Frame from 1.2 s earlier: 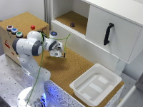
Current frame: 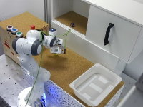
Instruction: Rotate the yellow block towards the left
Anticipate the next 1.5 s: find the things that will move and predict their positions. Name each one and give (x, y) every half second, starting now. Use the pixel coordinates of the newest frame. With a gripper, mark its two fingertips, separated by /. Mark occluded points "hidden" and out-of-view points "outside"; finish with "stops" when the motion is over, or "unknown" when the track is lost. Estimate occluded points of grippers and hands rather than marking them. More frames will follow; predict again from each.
gripper: (58, 51)/(55, 50) (59, 51)/(56, 51) (57, 50)/(55, 52) (58, 47)/(53, 50)

